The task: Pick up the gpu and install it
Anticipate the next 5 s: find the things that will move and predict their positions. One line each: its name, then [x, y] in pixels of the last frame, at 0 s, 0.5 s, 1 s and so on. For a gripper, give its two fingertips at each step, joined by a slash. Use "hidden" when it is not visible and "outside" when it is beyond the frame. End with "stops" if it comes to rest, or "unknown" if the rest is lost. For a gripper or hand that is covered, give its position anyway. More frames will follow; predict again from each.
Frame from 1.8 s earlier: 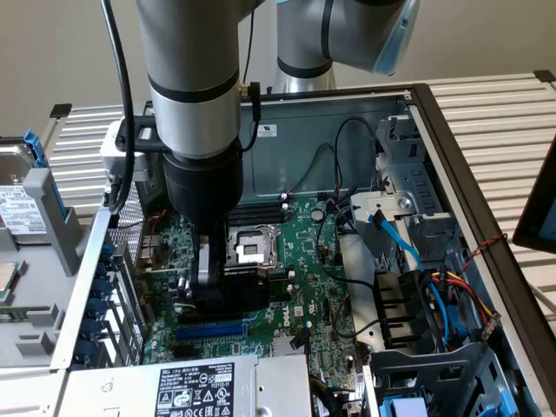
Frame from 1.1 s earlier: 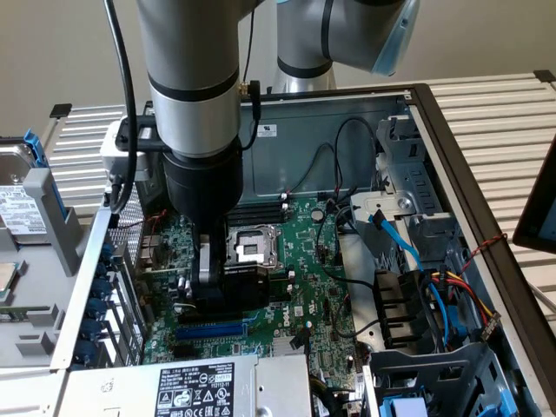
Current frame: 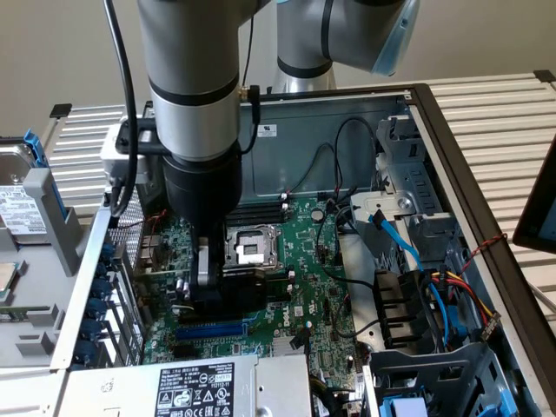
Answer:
graphics card with black cooler: [207, 292] [206, 294] [204, 296] [202, 298] [202, 299] stops
gripper: [234, 307]/[231, 320] [232, 308]/[230, 322] [229, 310]/[227, 323] [228, 312]/[226, 325] [227, 313]/[225, 326] [227, 314]/[225, 327] stops

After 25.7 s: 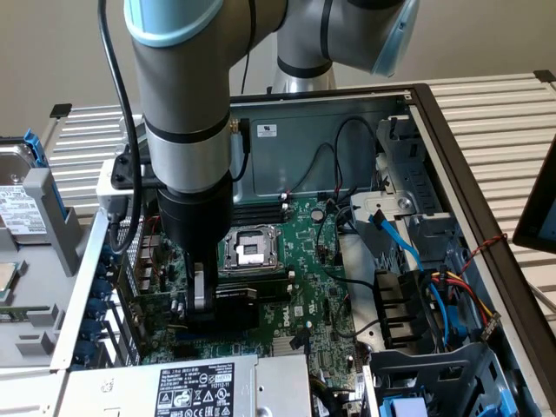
gripper: [224, 331]/[222, 344] [223, 328]/[221, 346] [219, 310]/[217, 334] [214, 292]/[211, 315] [211, 277]/[207, 300] [211, 277]/[207, 300] [211, 277]/[207, 300] [210, 283]/[208, 296] [200, 292]/[200, 293] [196, 297]/[196, 298] [198, 299]/[198, 299]

